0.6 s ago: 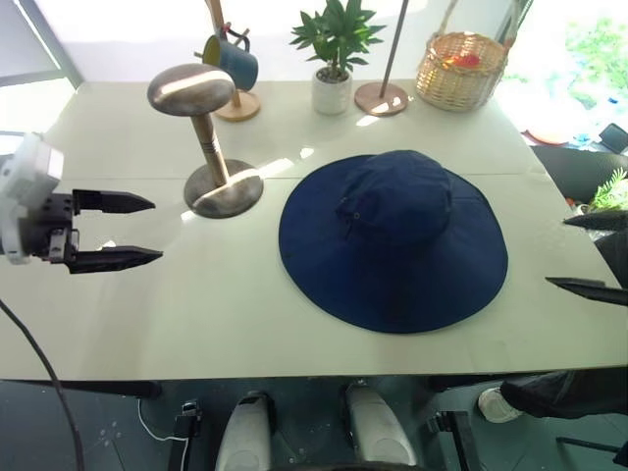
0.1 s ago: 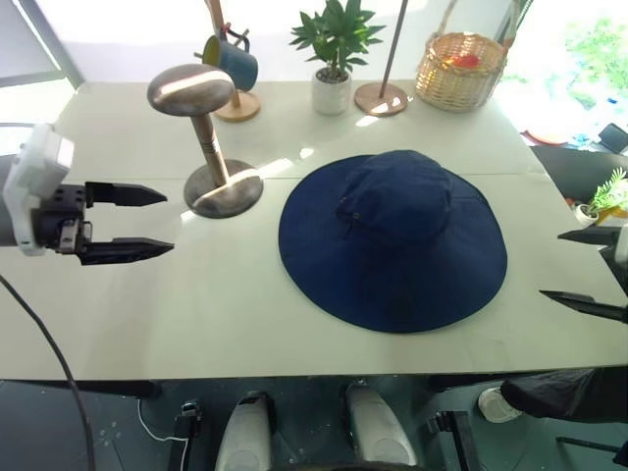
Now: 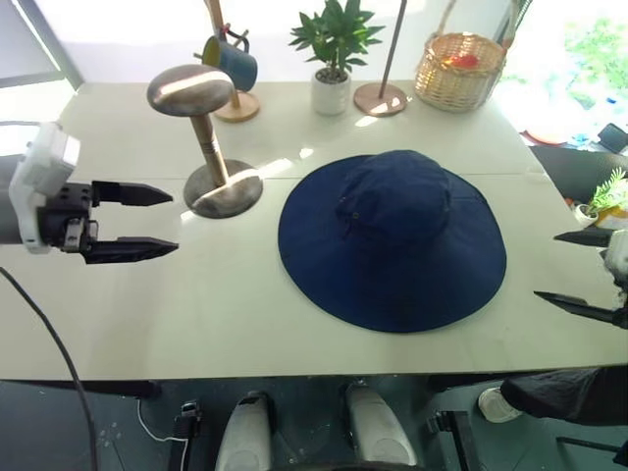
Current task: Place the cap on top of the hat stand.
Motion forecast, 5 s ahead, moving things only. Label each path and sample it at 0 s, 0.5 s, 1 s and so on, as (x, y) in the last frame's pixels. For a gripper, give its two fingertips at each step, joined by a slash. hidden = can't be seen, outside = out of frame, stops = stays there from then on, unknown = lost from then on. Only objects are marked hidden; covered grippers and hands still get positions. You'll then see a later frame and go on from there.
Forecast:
navy wide-brim hat: (392, 241) (387, 242) (379, 239) (364, 220) (348, 201) (344, 136) (315, 84) (270, 64) (247, 57) (207, 74) (173, 111)
left gripper: (174, 199)/(180, 245) (192, 206)/(192, 255) (206, 211)/(202, 261) (182, 199)/(187, 246) (159, 188)/(173, 231) (131, 176)/(154, 218) (92, 171)/(125, 209) (60, 172)/(99, 208) (54, 174)/(95, 209) (37, 177)/(71, 213) (17, 179)/(41, 215)
right gripper: (553, 237)/(534, 291) (509, 253)/(492, 301) (458, 258)/(446, 302) (417, 250)/(411, 276) (375, 242)/(376, 250) (341, 135)/(343, 141) (273, 31)/(275, 36) (216, 0)/(218, 3) (179, 0)/(181, 0) (145, 66)/(157, 78) (128, 147)/(151, 176)

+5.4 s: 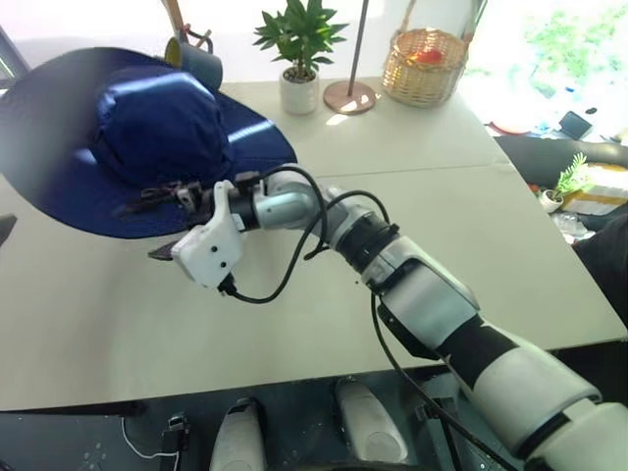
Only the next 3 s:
left gripper: (0, 181)/(17, 217) (1, 168)/(34, 206) (2, 155)/(51, 193) (9, 159)/(53, 198) (12, 159)/(54, 199) (14, 158)/(54, 197) (24, 161)/(62, 199)
right gripper: (114, 213)/(147, 254) (164, 197)/(198, 248) (242, 188)/(258, 234) (253, 190)/(259, 207) (257, 172)/(262, 184) (250, 148)/(261, 178) (251, 140)/(265, 180)

